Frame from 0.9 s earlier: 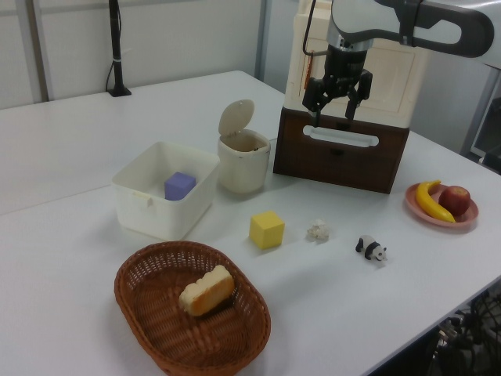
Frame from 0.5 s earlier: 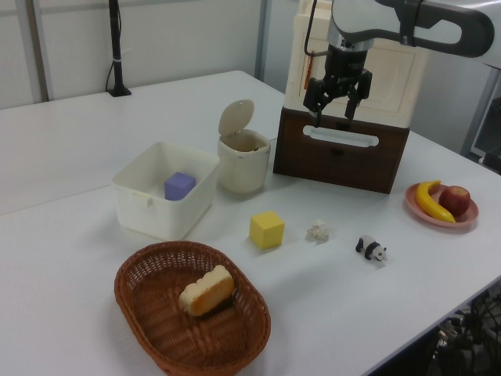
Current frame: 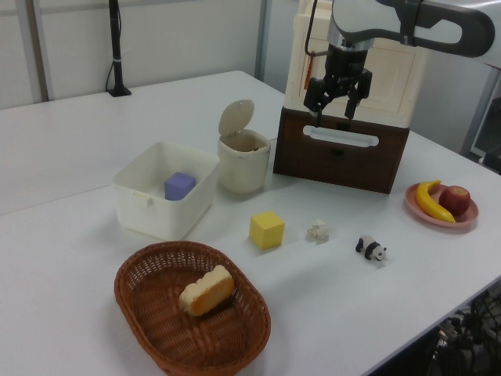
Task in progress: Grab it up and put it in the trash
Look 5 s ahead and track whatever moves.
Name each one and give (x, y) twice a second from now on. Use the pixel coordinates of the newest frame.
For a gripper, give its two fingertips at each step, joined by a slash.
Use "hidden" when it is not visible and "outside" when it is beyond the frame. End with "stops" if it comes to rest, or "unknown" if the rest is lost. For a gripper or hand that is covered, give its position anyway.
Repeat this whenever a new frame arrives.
crumpled white paper ball: (318, 230) (318, 230) (318, 230) (318, 230) (318, 230) (318, 230) (318, 230) (319, 224) (306, 183) (281, 149) (261, 137)
gripper: (348, 117)/(316, 125) (343, 129)/(312, 137) (356, 144)/(325, 152) (352, 163)/(322, 171) (339, 194)/(311, 202) (336, 214)/(308, 222) (334, 221)/(308, 229) (322, 226)/(317, 227) (305, 183)/(301, 184) (284, 144)/(280, 145) (256, 132)/(252, 132)

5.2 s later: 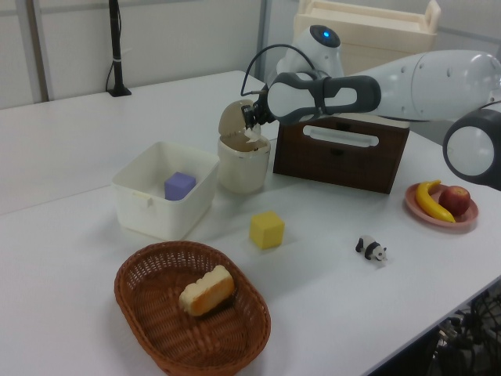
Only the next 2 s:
gripper: (253, 129)/(249, 129) (250, 126)/(245, 127) (262, 118)/(238, 124) (279, 109)/(252, 116) (323, 114)/(293, 122)

